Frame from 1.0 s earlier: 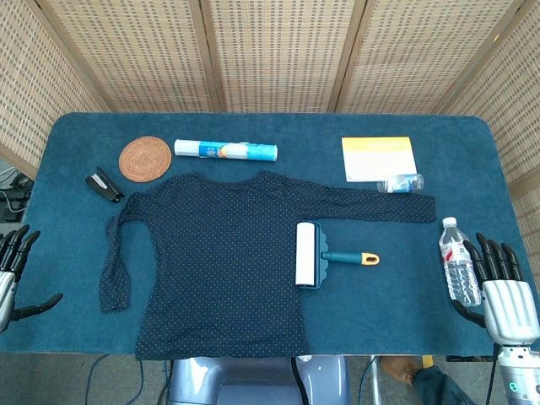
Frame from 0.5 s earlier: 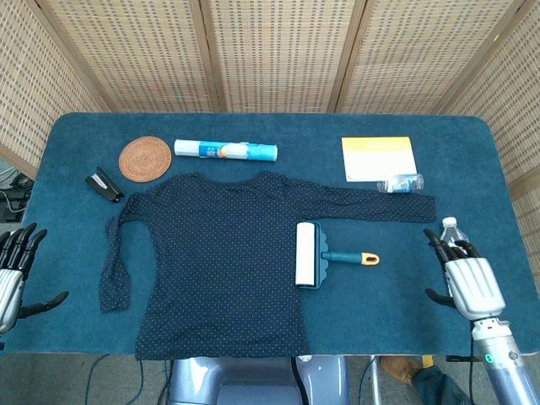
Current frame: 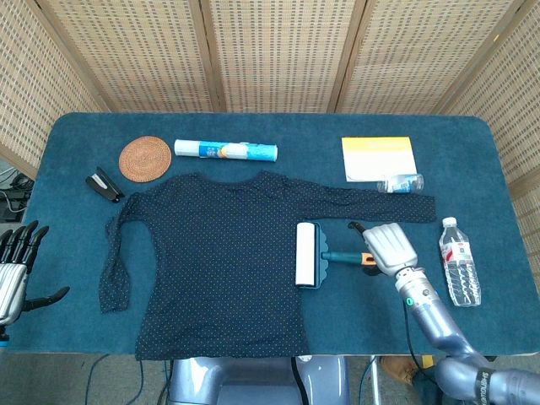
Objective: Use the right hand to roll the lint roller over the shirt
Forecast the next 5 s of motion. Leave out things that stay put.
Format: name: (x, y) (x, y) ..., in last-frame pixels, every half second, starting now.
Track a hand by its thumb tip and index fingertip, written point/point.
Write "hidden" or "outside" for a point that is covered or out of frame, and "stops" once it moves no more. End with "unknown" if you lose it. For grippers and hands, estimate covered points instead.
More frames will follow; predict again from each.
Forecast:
teal lint roller with white roll: (322, 256) (322, 256) (322, 256) (322, 255) (316, 246) (296, 225) (283, 224) (270, 243) (252, 269) (251, 277) (271, 255)
left robot hand: (69, 288)/(48, 227) (70, 287)/(50, 226) (72, 288)/(51, 227) (72, 288)/(52, 226) (73, 288)/(53, 227) (74, 287)/(56, 226) (73, 287)/(55, 226) (74, 287)/(56, 226) stops
right robot hand: (364, 269)/(348, 225) (343, 269)/(332, 235) (347, 267)/(340, 240) (347, 266)/(339, 245) (342, 253)/(334, 235) (321, 220)/(311, 205) (305, 206)/(292, 194) (289, 225)/(276, 213) (272, 253)/(257, 239) (273, 263)/(256, 247) (293, 243)/(276, 226)

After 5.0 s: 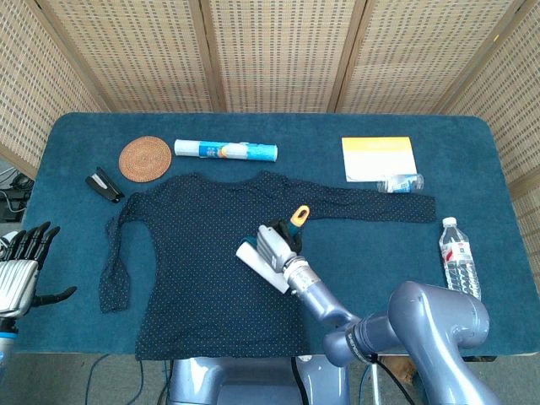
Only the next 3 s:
teal lint roller with white roll: (271, 255) (304, 227) (275, 252) (258, 279) (262, 274) (287, 246) (290, 246)
right robot hand: (293, 243)/(276, 226) (327, 218)/(312, 201) (298, 241)/(281, 224) (282, 265)/(263, 250) (286, 260)/(266, 245) (314, 233)/(289, 216) (327, 228)/(273, 211)

